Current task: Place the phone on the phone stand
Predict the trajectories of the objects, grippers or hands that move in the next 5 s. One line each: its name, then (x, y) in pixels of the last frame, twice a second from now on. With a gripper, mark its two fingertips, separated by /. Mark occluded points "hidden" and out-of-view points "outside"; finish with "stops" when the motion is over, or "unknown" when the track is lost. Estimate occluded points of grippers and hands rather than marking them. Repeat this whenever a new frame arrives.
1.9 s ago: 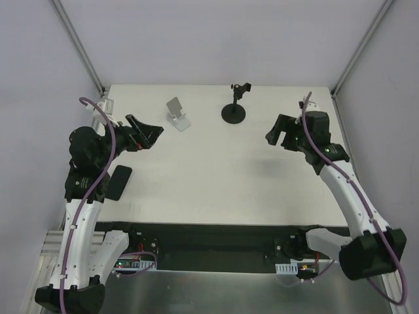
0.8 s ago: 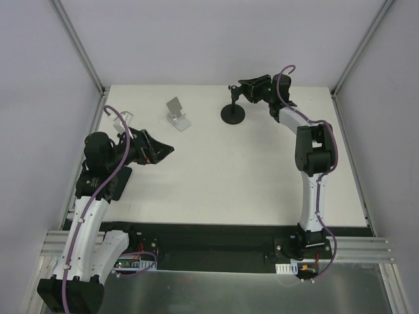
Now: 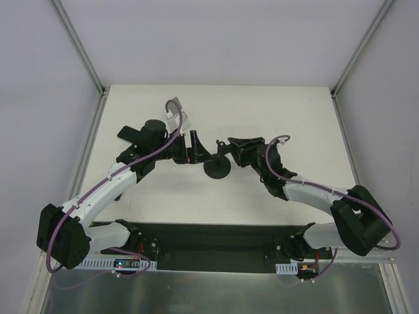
black round-base phone stand: (219, 161) (222, 161) (218, 154) stops
black phone: (134, 136) (134, 136) (134, 136) (134, 136) (134, 136) (134, 136) (134, 136) (134, 136) (134, 136) (132, 139) (138, 148)
robot's left gripper: (198, 156)/(213, 156) (214, 156)/(228, 161) (204, 145)/(215, 147) (166, 153)/(186, 153) (142, 147)/(155, 130) (137, 147)/(150, 129) (129, 147)/(143, 129) (129, 143)/(141, 127) (132, 147)/(143, 131) (134, 148)/(140, 138) (139, 157)/(145, 145)
robot's right gripper: (229, 139)/(229, 146) (231, 145)/(239, 159) (242, 166)/(258, 165) (244, 177)/(261, 173) (247, 179)/(265, 175) (249, 177)/(267, 172) (250, 177)/(268, 173) (251, 177)/(270, 173) (252, 178)/(271, 174) (252, 179)/(271, 177) (251, 187)/(271, 188)

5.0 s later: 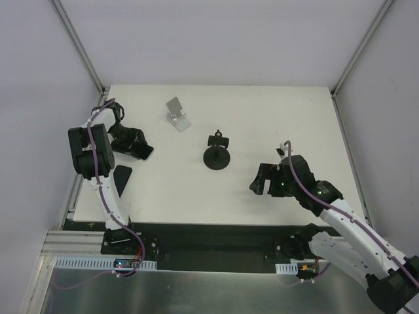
black phone: (137, 148) (150, 159) (155, 153) (165, 160) (179, 171) (194, 182) (198, 186) (198, 186) (198, 186) (195, 190) (193, 195)
robot's left gripper: (139, 157)/(145, 146) (151, 167)/(159, 155) (151, 158)/(160, 146) (155, 170)/(165, 160) (171, 185)/(179, 182) (180, 189)/(202, 182) (185, 181)/(207, 173) (187, 187)/(210, 180) (186, 190)/(205, 183) (188, 191)/(202, 184) (185, 203)/(199, 194)
robot's right gripper: (251, 187)/(271, 188) (236, 179)/(258, 179) (233, 172)/(256, 169) (227, 169)/(249, 164) (230, 170)/(252, 165) (237, 175)/(259, 170) (228, 189)/(249, 185) (239, 184)/(260, 181) (242, 185)/(262, 181) (236, 190)/(256, 189) (210, 199)/(228, 198)

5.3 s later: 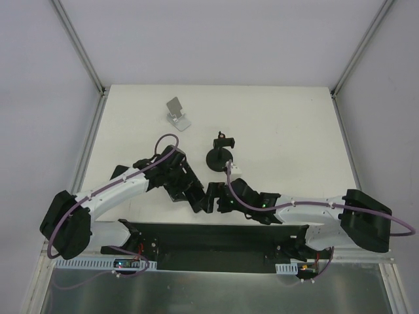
black phone: (194, 195) (204, 192) (219, 189) (226, 216) (225, 222) (221, 222) (221, 210) (221, 189) (221, 185) (219, 192) (217, 200)
robot's left gripper: (189, 197)/(202, 187) (192, 195)/(203, 184) (190, 186)/(203, 185) (218, 201)/(220, 214) (222, 218)/(222, 219) (222, 219)/(220, 226) (221, 212)/(221, 214) (219, 188)/(219, 189) (221, 183)/(221, 184) (216, 180)/(219, 192) (230, 194)/(230, 196)
robot's right gripper: (199, 204)/(216, 202) (197, 198)/(198, 198) (223, 197)/(224, 197) (236, 223)/(236, 222) (236, 227)/(236, 226) (229, 224)/(229, 223) (226, 219)/(229, 207) (222, 202)/(229, 187) (223, 183)/(224, 181) (221, 189)/(221, 188) (220, 205)/(220, 204)

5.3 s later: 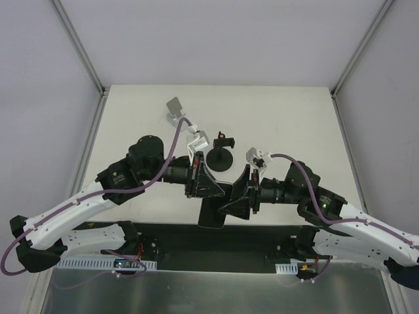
black round-base phone stand: (221, 154) (221, 154) (221, 154) (221, 154) (221, 154) (221, 154) (221, 154) (217, 156) (215, 158) (214, 161) (214, 163)
black phone: (215, 205) (213, 196) (216, 197) (197, 180) (183, 175) (191, 172) (196, 164) (210, 153) (224, 147) (226, 151) (227, 149)
robot's left gripper: (225, 189)/(226, 191) (220, 178)/(220, 181) (226, 190)/(226, 192) (198, 168)/(199, 169) (185, 164)/(187, 165) (196, 163)/(197, 164) (199, 154)/(200, 155) (210, 139)/(212, 140) (231, 137)/(231, 138) (232, 146)/(232, 148) (235, 141)/(234, 143)
robot's right gripper: (218, 209)/(219, 197) (209, 207)/(209, 206) (213, 210)/(213, 210) (227, 185)/(244, 174) (239, 146)/(252, 143) (229, 145)/(236, 143) (230, 141)/(233, 140) (231, 141)/(231, 141) (230, 141)/(230, 141) (226, 144)/(226, 144) (226, 146)/(226, 146)

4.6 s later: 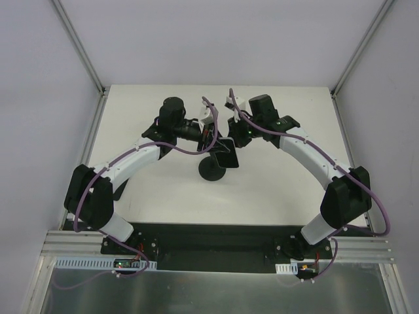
black round-base phone stand: (214, 162) (214, 163) (213, 164) (211, 162) (211, 164) (202, 157) (188, 157) (169, 139) (147, 106) (148, 99) (149, 99)
black phone: (226, 152) (227, 150) (224, 153) (217, 153) (211, 158) (204, 150) (188, 149) (167, 129) (144, 94) (145, 85) (147, 83)
robot's left gripper: (231, 147)/(231, 148) (235, 143)/(235, 144) (232, 147)/(231, 148) (216, 143)/(217, 144) (211, 148)/(212, 149) (203, 135)/(204, 135) (189, 144)/(191, 145) (154, 130)/(156, 130) (142, 85)/(143, 86) (142, 76)/(147, 80) (128, 76)/(147, 79)
robot's right gripper: (226, 143)/(226, 143) (225, 146)/(226, 146) (225, 146)/(225, 146) (223, 143)/(223, 143) (224, 152)/(224, 152) (218, 162)/(223, 162) (237, 179)/(250, 174) (233, 187)/(245, 181) (231, 192)/(242, 185) (227, 189)/(237, 183) (223, 190)/(233, 183)

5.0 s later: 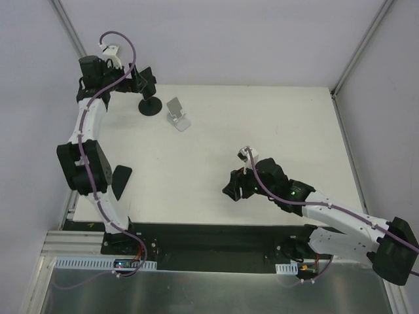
silver folding phone stand: (178, 114) (178, 114) (178, 115) (166, 116) (138, 115) (136, 121) (136, 127) stops
black phone: (118, 183) (118, 183) (118, 183) (118, 183) (118, 183) (118, 183) (118, 183) (118, 183) (118, 182) (123, 181) (127, 179)
robot's left gripper: (128, 77)/(146, 80) (141, 93)/(152, 93) (167, 104)/(174, 103) (159, 111)/(160, 111) (129, 102)/(130, 102) (129, 108)/(130, 109) (116, 114)/(131, 111) (104, 147)/(124, 137) (111, 179)/(134, 173) (107, 178)/(129, 174) (120, 176)/(135, 170)
robot's right gripper: (223, 190)/(233, 183) (225, 187)/(235, 180) (226, 187)/(236, 179) (229, 187)/(239, 180) (230, 189)/(240, 181) (231, 190)/(240, 182) (230, 190)/(240, 183) (233, 196)/(242, 188) (234, 199)/(243, 189) (236, 201)/(244, 189) (236, 201)/(245, 190)

